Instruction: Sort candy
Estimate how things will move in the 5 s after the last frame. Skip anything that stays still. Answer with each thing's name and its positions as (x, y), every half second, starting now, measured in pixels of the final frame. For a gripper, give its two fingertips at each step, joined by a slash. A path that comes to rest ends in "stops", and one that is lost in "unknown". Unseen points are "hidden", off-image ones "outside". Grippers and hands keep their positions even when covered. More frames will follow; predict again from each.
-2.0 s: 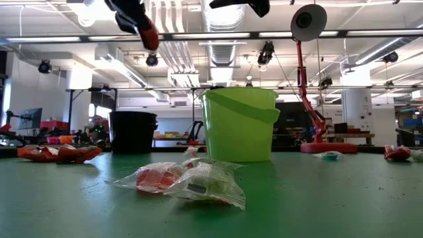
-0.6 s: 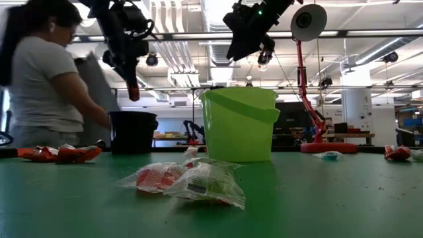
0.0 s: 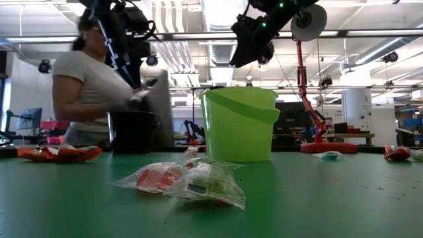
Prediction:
robot's right gripper: (231, 64)/(235, 66) (225, 57)/(229, 59) (223, 80)/(226, 80) (227, 113)/(228, 114) (234, 130)/(235, 133) (235, 146)/(235, 147) (235, 153)/(236, 153) (236, 150)/(236, 150) (241, 123)/(241, 123) (241, 93)/(241, 93) (238, 89)/(238, 89)

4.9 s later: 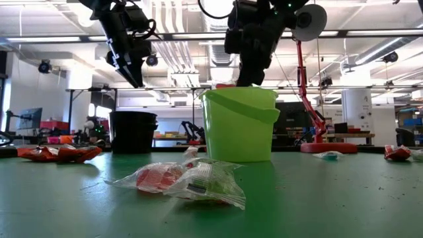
orange wrapped candy: (79, 154) (79, 154) (79, 154) (79, 154) (79, 154) (79, 154) (79, 154) (79, 154) (79, 154) (97, 130) (116, 105)
green plastic bucket: (239, 124) (239, 124) (239, 124) (239, 124) (239, 124) (245, 123) (252, 123) stops
robot's left gripper: (137, 87)/(141, 86) (137, 87)/(141, 86) (136, 88)/(139, 87) (132, 88)/(134, 85) (118, 81)/(116, 76) (106, 82)/(101, 75) (92, 106)/(86, 97) (78, 134)/(71, 128) (79, 154)/(74, 151) (81, 165)/(76, 163) (86, 149)/(86, 149)
robot's right gripper: (239, 89)/(239, 89) (244, 87)/(244, 87) (248, 83)/(248, 89) (270, 85)/(272, 93) (271, 84)/(272, 92) (282, 82)/(283, 91) (284, 60)/(284, 70) (285, 42)/(286, 53) (282, 41)/(284, 53) stops

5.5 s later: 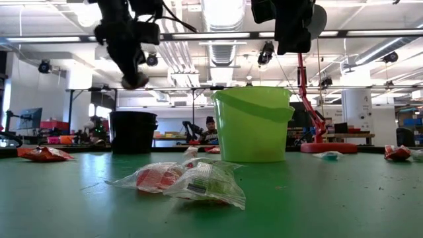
teal candy in clear wrapper: (329, 156) (329, 156) (329, 156) (329, 156) (329, 156) (329, 156) (329, 156) (329, 156) (329, 156) (330, 156) (327, 143)
robot's left gripper: (135, 87)/(135, 87) (133, 85)/(133, 85) (128, 98)/(129, 98) (135, 90)/(137, 89) (130, 82)/(132, 80) (119, 80)/(120, 77) (117, 71)/(118, 67) stops
robot's right gripper: (279, 39)/(282, 51) (279, 40)/(281, 52) (277, 45)/(280, 55) (308, 52)/(311, 61) (351, 65)/(355, 70) (343, 111)/(352, 111) (327, 124)/(338, 125) (330, 127)/(342, 131) (329, 141)/(342, 145) (325, 151)/(338, 154) (332, 156)/(334, 157)

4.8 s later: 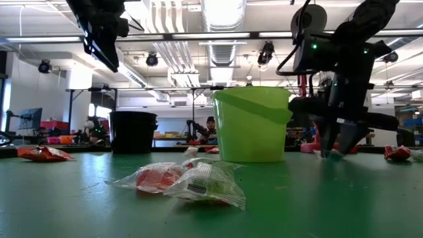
teal candy in clear wrapper: (332, 155) (319, 125) (307, 95) (283, 79) (257, 68) hidden hidden hidden hidden hidden hidden
robot's left gripper: (116, 71)/(118, 67) (116, 71)/(118, 68) (119, 71)/(121, 67) (123, 69)/(125, 66) (126, 69)/(128, 65) (121, 76)/(123, 72) (121, 76)/(123, 72) (125, 70)/(125, 64) (124, 62)/(123, 54) (128, 50)/(127, 41) (131, 48)/(131, 38)
robot's right gripper: (329, 158)/(340, 160) (329, 145)/(329, 145) (306, 98)/(307, 98) (285, 68)/(285, 69) (258, 74)/(258, 74) (249, 71)/(249, 72) (242, 65)/(245, 71) (242, 50)/(245, 58) (249, 29)/(250, 41) outside/(243, 13) (218, 4)/(214, 17)

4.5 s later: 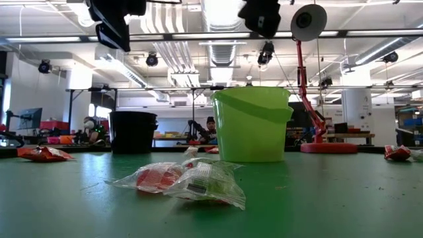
green and red candy in clear wrapper: (210, 168) (210, 168) (210, 168) (210, 168) (210, 168) (210, 163) (206, 136) (203, 109) (213, 89) (232, 74) hidden
robot's right gripper: outside/(243, 13) (218, 4)/(214, 17) (217, 67)/(211, 78) (214, 95)/(207, 103) (215, 121)/(201, 129) (223, 138)/(208, 142) (230, 170)/(218, 172) (224, 147)/(223, 147) (224, 74)/(224, 74) (236, 65)/(236, 65) (251, 80)/(251, 80)

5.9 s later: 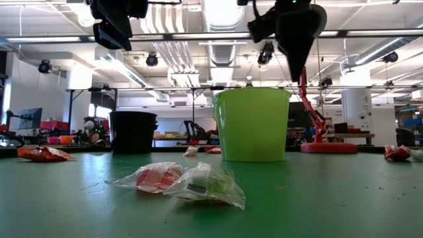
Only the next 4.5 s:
robot's left gripper: (129, 49)/(130, 39) (117, 50)/(116, 39) (112, 45)/(108, 34) (100, 37)/(95, 26) (96, 29)/(91, 17) (95, 29)/(91, 17) (97, 31)/(93, 20) (106, 31)/(102, 21) (109, 30)/(106, 19) (111, 32)/(108, 22)
robot's right gripper: (297, 80)/(296, 80) (316, 55)/(317, 56) (332, 50)/(336, 52) (376, 30)/(385, 31) outside outside outside outside outside outside

